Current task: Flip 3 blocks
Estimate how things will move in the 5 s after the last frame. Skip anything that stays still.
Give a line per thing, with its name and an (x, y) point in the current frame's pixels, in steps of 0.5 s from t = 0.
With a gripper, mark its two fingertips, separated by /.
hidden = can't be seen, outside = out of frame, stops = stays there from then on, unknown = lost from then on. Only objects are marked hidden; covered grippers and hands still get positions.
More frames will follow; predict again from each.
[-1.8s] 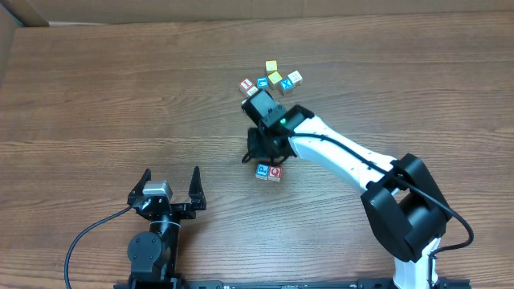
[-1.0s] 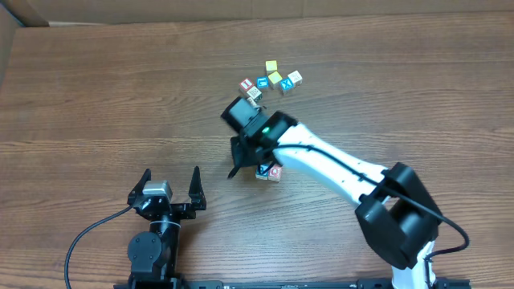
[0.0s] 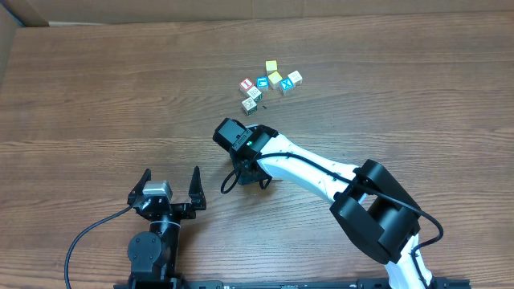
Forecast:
robot's right gripper: (256, 172)/(256, 172) (241, 156)/(243, 156) (256, 97)/(285, 98) (264, 89)/(297, 91) (262, 91)/(297, 92) (252, 89)/(287, 83) (244, 100)/(277, 92) (248, 111)/(280, 102) (239, 75)/(274, 66) (236, 114)/(259, 107) (237, 118)/(264, 109)

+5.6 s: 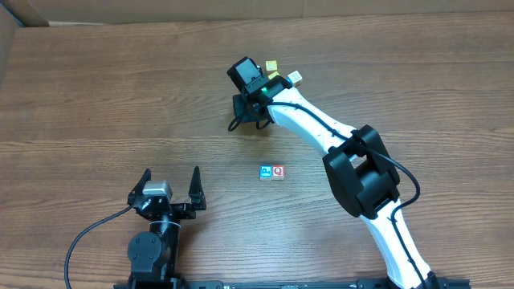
white picture block: hidden hidden (250, 171) (253, 224) (253, 224) (253, 224) (253, 224) (253, 224) (253, 224) hidden hidden
robot's left gripper: (151, 171)/(192, 169) (151, 171)/(192, 169) (151, 171)/(192, 169) (151, 171)/(193, 169) (151, 171)/(192, 169) (153, 165)/(195, 166) (142, 144)/(191, 147) (225, 99)/(243, 97) (230, 163)/(256, 161) (236, 213)/(269, 212) (237, 227)/(264, 225)
robot's right gripper: (246, 111)/(252, 110) (254, 110)/(261, 109) (226, 145)/(260, 138) (292, 98)/(332, 101) (364, 77)/(402, 91) (372, 76)/(410, 91) stops

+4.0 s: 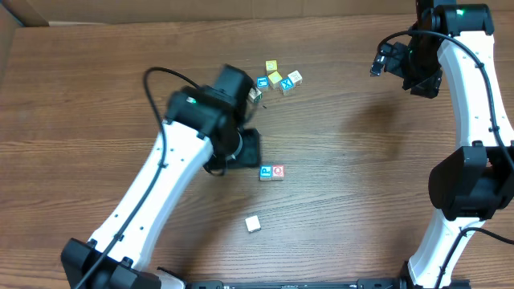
robot's left gripper: (230, 163)/(256, 161) (236, 213)/(269, 212) (237, 227)/(264, 225) (243, 226)/(260, 225) (245, 227)/(256, 226) (228, 175)/(236, 174) (216, 180)/(238, 177) (207, 191)/(228, 189) (220, 188)/(237, 187) (219, 181)/(234, 181) (224, 182)/(233, 182)

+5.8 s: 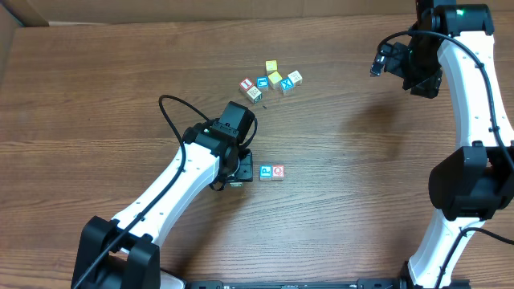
white picture block: (236, 179) hidden hidden hidden hidden hidden (246, 176) (246, 176) (247, 175) stops
robot's left gripper: (223, 174)/(244, 173) (226, 179)/(245, 178) (225, 182)/(243, 181) (224, 173)/(224, 173) (223, 188)/(223, 188) (232, 178)/(232, 178) (233, 180)/(233, 180) (233, 185)/(234, 185) (237, 182)/(237, 182) (240, 174)/(240, 173) (238, 181)/(238, 181)

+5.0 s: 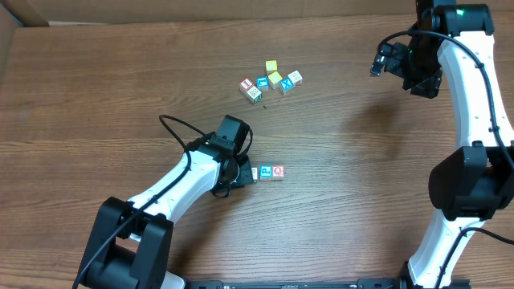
robot's left gripper: (238, 181)/(238, 181) (243, 183)/(244, 183) (244, 187)/(244, 187) (241, 179)/(241, 179) (242, 171)/(243, 171) (240, 172)/(240, 172) (246, 189)/(246, 189) (250, 183)/(250, 183) (249, 186)/(249, 186) (232, 164)/(232, 164) (231, 167)/(231, 167)

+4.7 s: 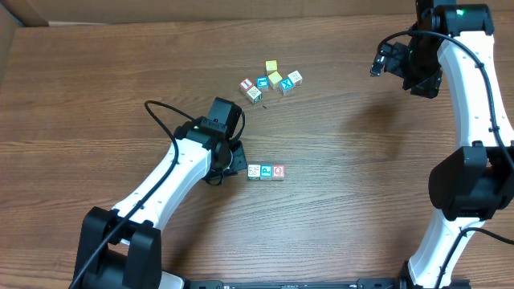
robot's left gripper: (230, 169)/(231, 169) (231, 168)/(231, 168) (232, 167)/(232, 167) (225, 170)/(225, 170) (226, 168)/(226, 168) (231, 174)/(232, 174) (234, 174)/(234, 174) (237, 171)/(237, 171) (237, 171)/(238, 171) (236, 172)/(236, 172) (242, 172)/(242, 172)
robot's right gripper: (372, 76)/(410, 91) (372, 71)/(409, 87) (379, 104)/(379, 104) (335, 150)/(335, 150) (306, 175)/(306, 175) (301, 170)/(301, 170) (292, 170)/(292, 170) (290, 172)/(290, 172) (291, 173)/(291, 173) (295, 171)/(295, 171) (288, 174)/(288, 174)

